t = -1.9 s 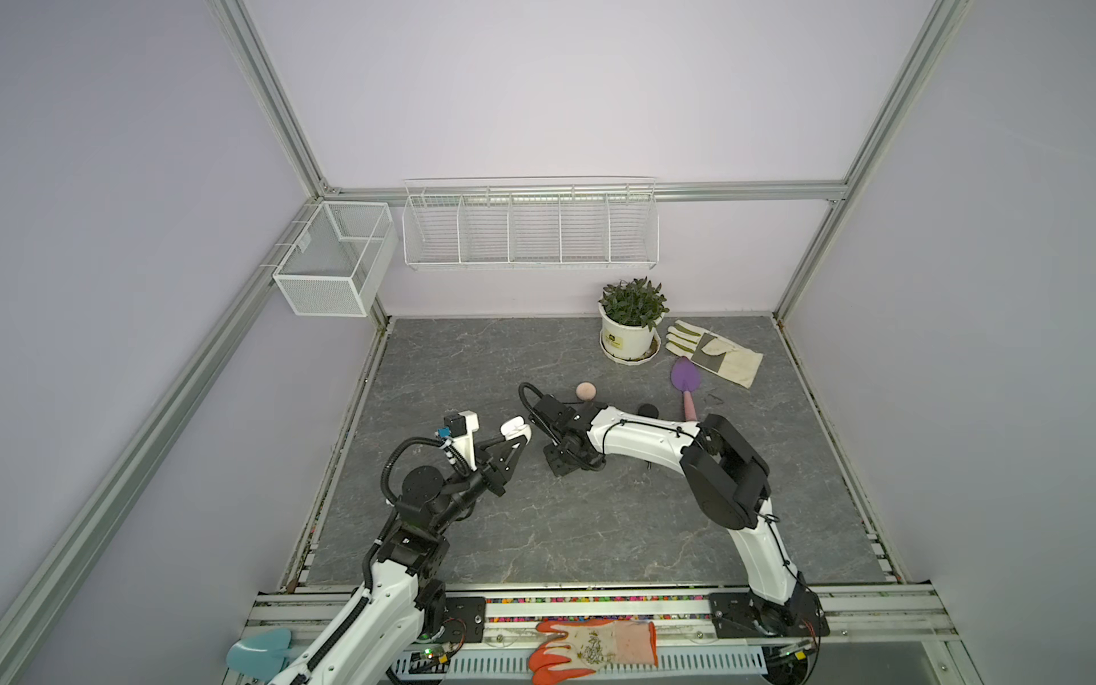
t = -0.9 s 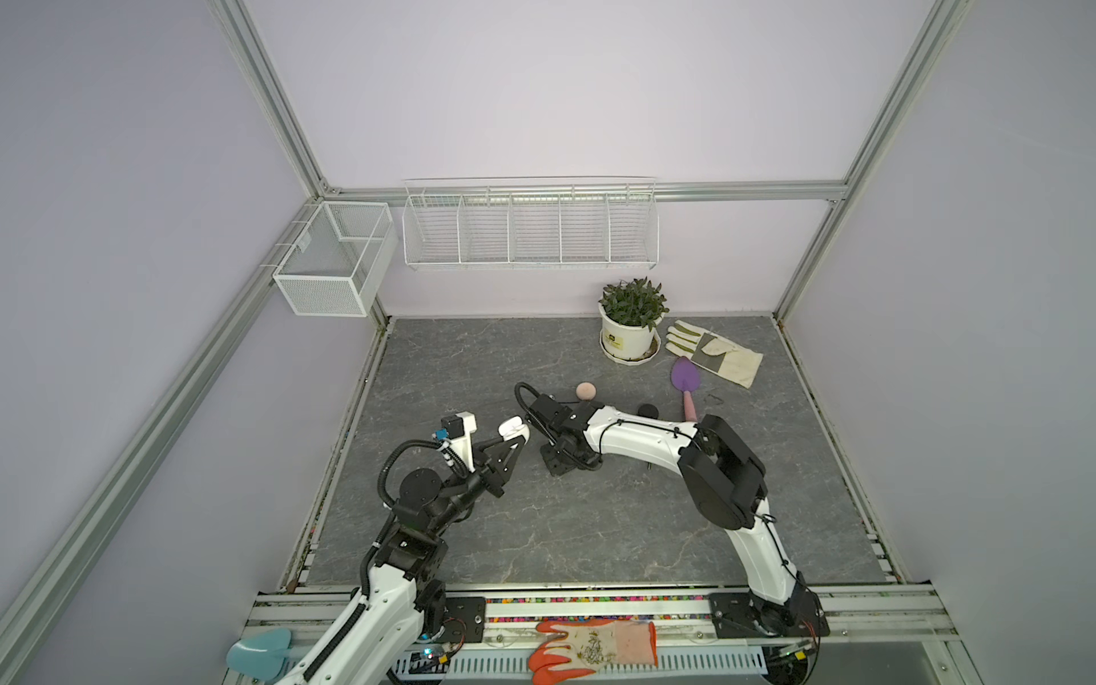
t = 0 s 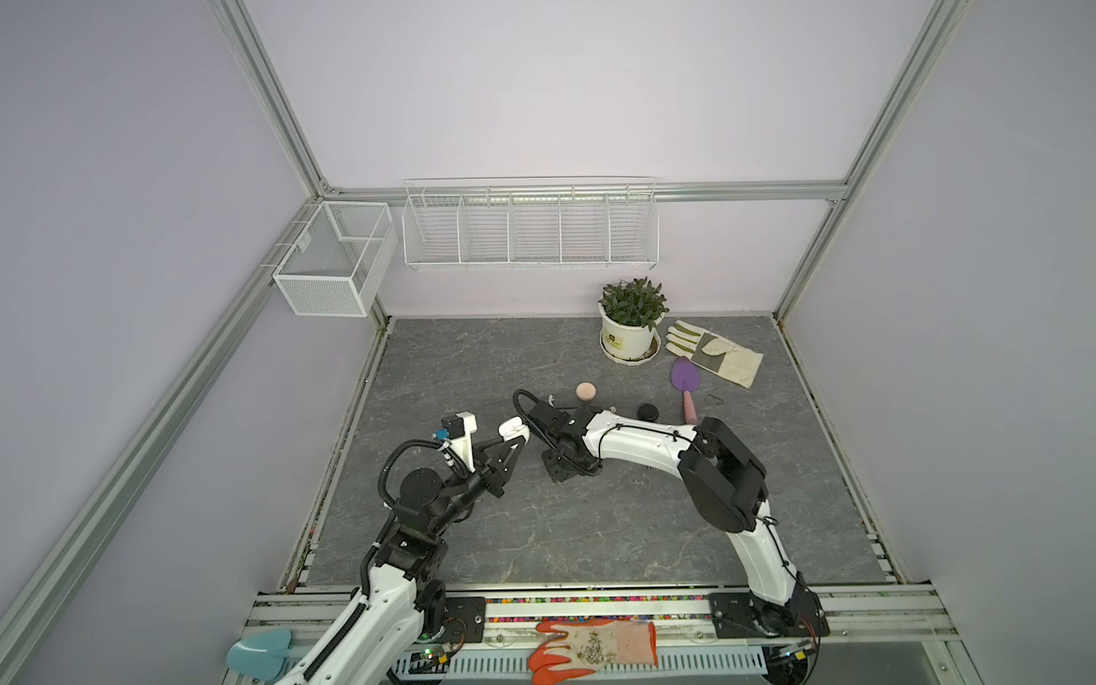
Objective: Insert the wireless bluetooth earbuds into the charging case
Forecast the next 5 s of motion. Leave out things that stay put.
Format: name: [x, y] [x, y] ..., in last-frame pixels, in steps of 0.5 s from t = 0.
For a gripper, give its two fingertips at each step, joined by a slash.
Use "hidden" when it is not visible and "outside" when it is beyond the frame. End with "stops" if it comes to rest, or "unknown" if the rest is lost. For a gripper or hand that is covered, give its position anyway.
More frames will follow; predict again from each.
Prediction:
white charging case: [514, 428] [514, 428] [512, 428] [512, 428] [512, 428] [512, 428] [515, 428] [522, 427] [530, 424] [538, 421] [546, 418]
robot's left gripper: [515, 435]/[521, 438] [515, 436]/[521, 438] [513, 435]/[519, 438] [513, 435]/[519, 438] [513, 435]/[519, 438] [513, 435]/[519, 438] [515, 434]/[521, 437] [524, 432]/[530, 437] [547, 430]/[552, 437] [552, 423]/[557, 431] [550, 422]/[556, 429]
robot's right gripper: [561, 470]/[571, 465] [561, 470]/[575, 463] [558, 464]/[570, 459] [557, 465]/[567, 461] [559, 464]/[566, 460] [560, 462]/[566, 459] [564, 439]/[570, 437] [575, 408]/[582, 405] [576, 388]/[583, 384] [555, 401]/[560, 397] [546, 412]/[551, 408]

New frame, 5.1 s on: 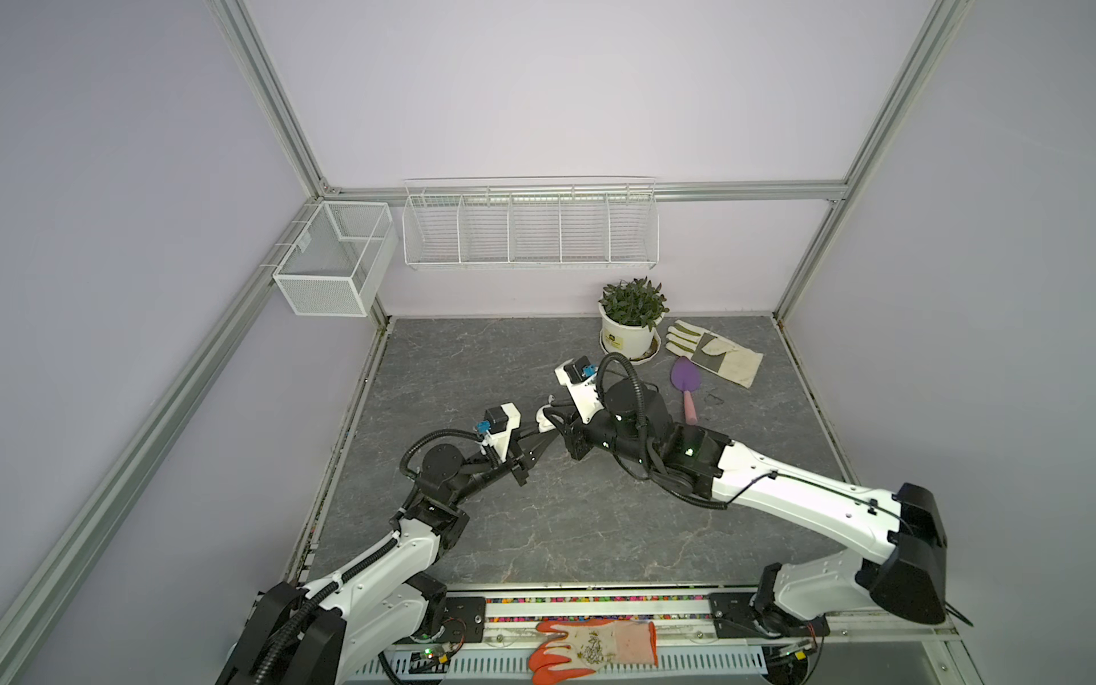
robot's right gripper: [544, 412]/[549, 408] [542, 412]/[547, 408] [541, 415]/[546, 411] [540, 417]/[546, 412] [536, 422]/[546, 414] [547, 422]/[560, 410] [559, 413]/[574, 396] [549, 417]/[568, 395] stops

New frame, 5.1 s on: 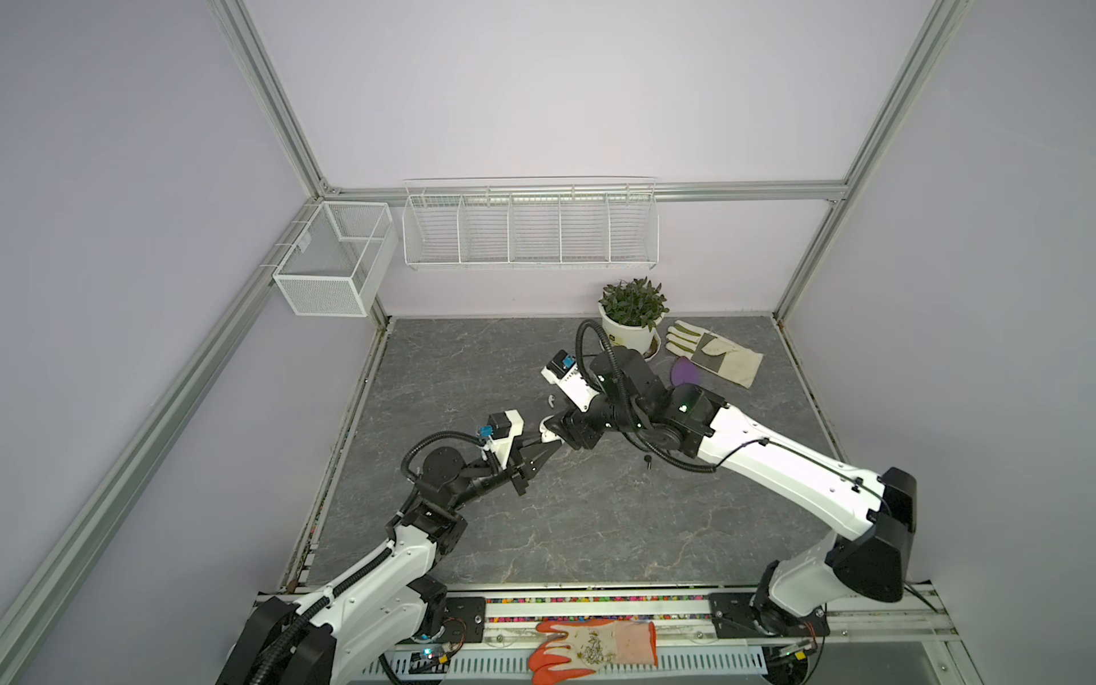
white charging case: [551, 430] [548, 425] [543, 416] [540, 411] [539, 409] [538, 406] [537, 407] [534, 411] [532, 418] [534, 424] [531, 430]
robot's left gripper: [553, 433]/[558, 440] [552, 432]/[557, 439] [543, 421]/[549, 427] [539, 414]/[545, 419] [539, 413]/[545, 418] [538, 412]/[544, 417] [538, 411]/[543, 416] [534, 414]/[540, 419] [533, 423]/[538, 428] [534, 428]/[540, 433] [533, 435]/[538, 440]
robot's right gripper: [546, 425]/[565, 402] [549, 420]/[568, 397] [567, 379]/[583, 372] [548, 388]/[562, 383] [546, 397]/[558, 393] [544, 400]/[553, 396] [545, 399]/[553, 395] [546, 405]/[551, 402] [557, 420]/[562, 418] [570, 437]/[575, 435] [574, 439]/[580, 438]

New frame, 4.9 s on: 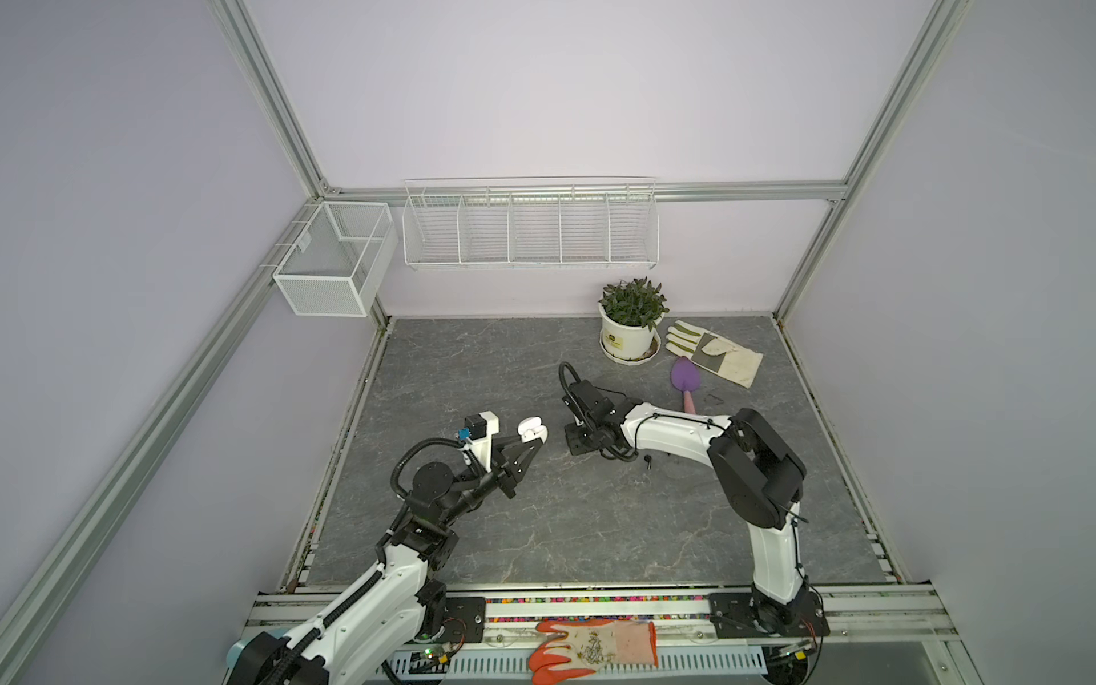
white charging case: [533, 430] [530, 431] [532, 431] [534, 430] [534, 427] [537, 419] [541, 413] stops
white earbud: [533, 433] [530, 434] [532, 434] [534, 433] [534, 431] [537, 423] [541, 417] stops
robot's left gripper: [533, 435]/[538, 440] [527, 435]/[533, 440] [532, 437]/[537, 441] [535, 435]/[540, 440] [535, 432]/[541, 437] [539, 422]/[544, 428] [548, 416]/[552, 423] stops
robot's right gripper: [575, 440]/[580, 439] [574, 441]/[580, 440] [571, 440]/[576, 440] [570, 431]/[574, 431] [568, 419]/[572, 418] [580, 393]/[584, 393] [581, 372]/[585, 371] [559, 383]/[562, 381] [555, 388]/[558, 386] [549, 391]/[552, 389] [549, 394]/[552, 392]

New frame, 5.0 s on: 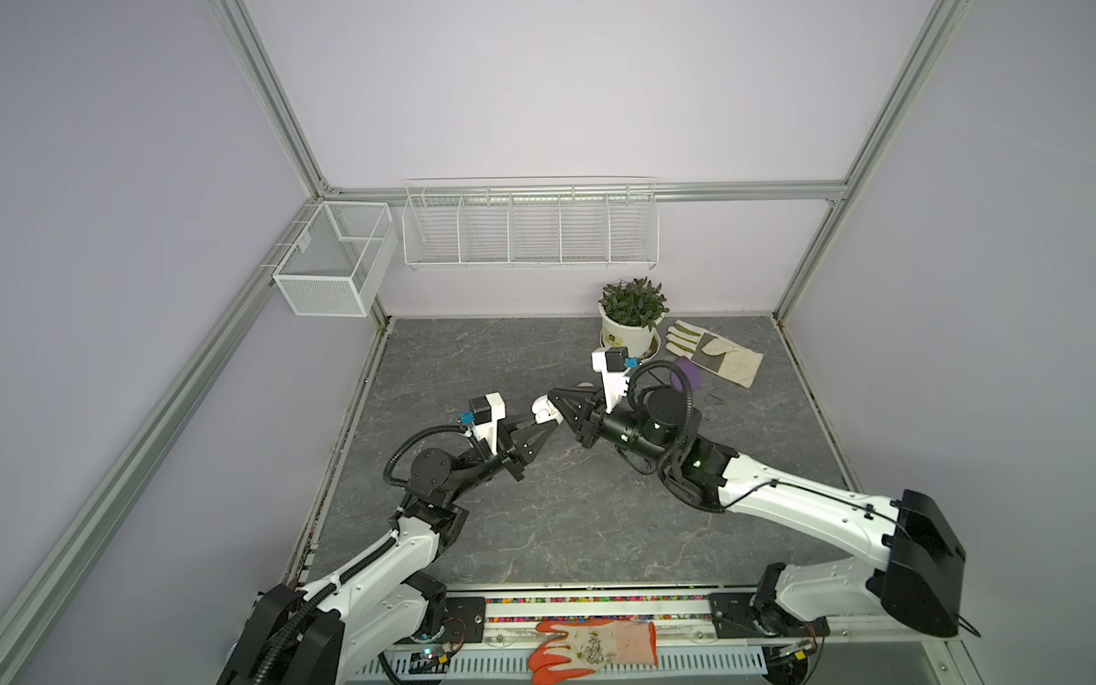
white charging case: [546, 409] [546, 409] [545, 409] [545, 409] [545, 409] [545, 409] [546, 411] [553, 418] [563, 427] [574, 439] [581, 446]
white earbud: [546, 413] [546, 413] [545, 413] [545, 413] [545, 413] [545, 413] [546, 414] [553, 421] [562, 431] [573, 442] [579, 450]
white earbud: hidden hidden hidden hidden hidden hidden [551, 413] [559, 420] [569, 429] [580, 440] [586, 448]
robot's left gripper: [550, 414]/[554, 421] [550, 414]/[554, 421] [549, 414]/[554, 421] [549, 414]/[554, 422] [549, 414]/[554, 422] [550, 415]/[554, 422] [550, 415]/[555, 422] [551, 419]/[556, 426] [569, 434]/[572, 442] [579, 445]/[581, 454] [581, 448]/[582, 457]
robot's right gripper: [549, 394]/[552, 392] [547, 397]/[550, 395] [547, 399]/[551, 396] [548, 401]/[552, 398] [548, 402]/[552, 398] [547, 403]/[553, 399] [545, 405]/[555, 397] [571, 401]/[580, 384] [588, 420]/[593, 404] [589, 431]/[594, 418] [581, 439]/[583, 429]

